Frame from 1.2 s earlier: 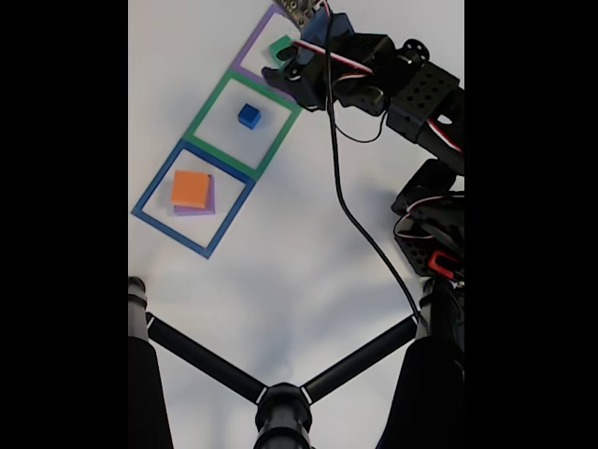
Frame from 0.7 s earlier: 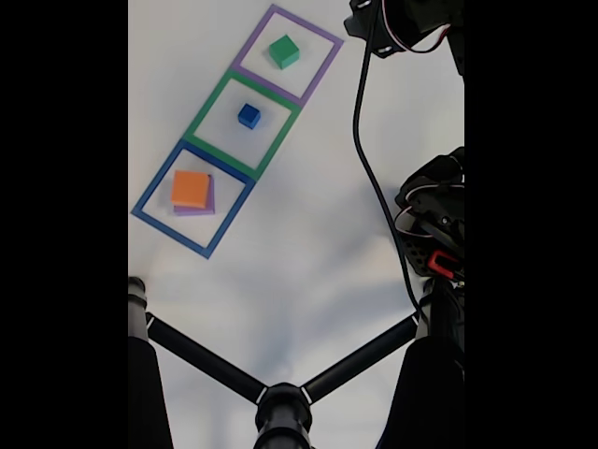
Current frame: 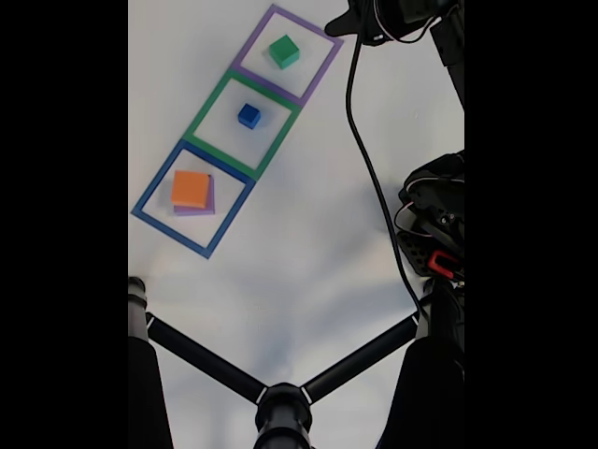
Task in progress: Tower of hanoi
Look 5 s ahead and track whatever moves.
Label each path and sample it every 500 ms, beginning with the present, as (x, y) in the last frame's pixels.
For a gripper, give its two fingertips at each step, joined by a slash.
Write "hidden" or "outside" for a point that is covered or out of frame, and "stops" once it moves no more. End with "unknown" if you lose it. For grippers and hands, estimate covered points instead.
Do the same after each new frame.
green cube: (284, 51) (284, 51) (284, 51) (284, 51) (284, 51) (281, 54) (281, 54) (275, 51) (265, 44) (248, 41) (238, 85)
black robot gripper: (325, 31)/(360, 0) (305, 43)/(341, 13) (285, 55)/(322, 26) (264, 66)/(304, 39) (253, 64)/(292, 37) (249, 66)/(285, 39) (260, 60)/(286, 41) (256, 56)/(280, 38) (248, 52)/(272, 33) (235, 55)/(257, 30) (225, 103)/(243, 70)

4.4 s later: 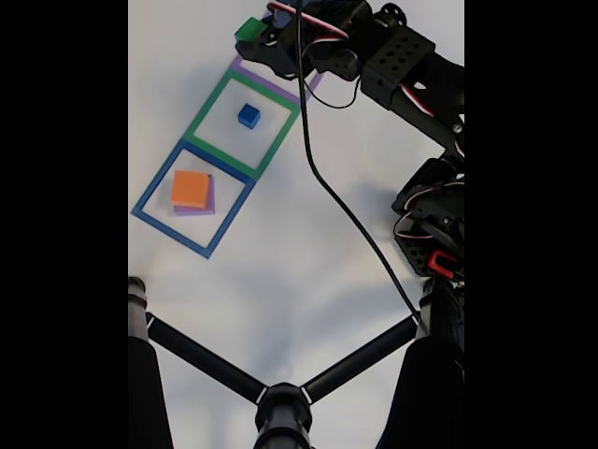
green cube: (250, 33) (240, 76) (229, 119) (209, 148) (186, 173) (182, 180) stops
black robot gripper: (236, 46)/(260, 22) (227, 93)/(246, 62) (218, 141)/(233, 102) (197, 168)/(208, 131) (173, 189)/(181, 158) (170, 196)/(177, 164) (171, 198)/(179, 166) (167, 188)/(176, 152) (159, 168)/(170, 128) (261, 100)/(285, 54) (264, 99)/(288, 63)

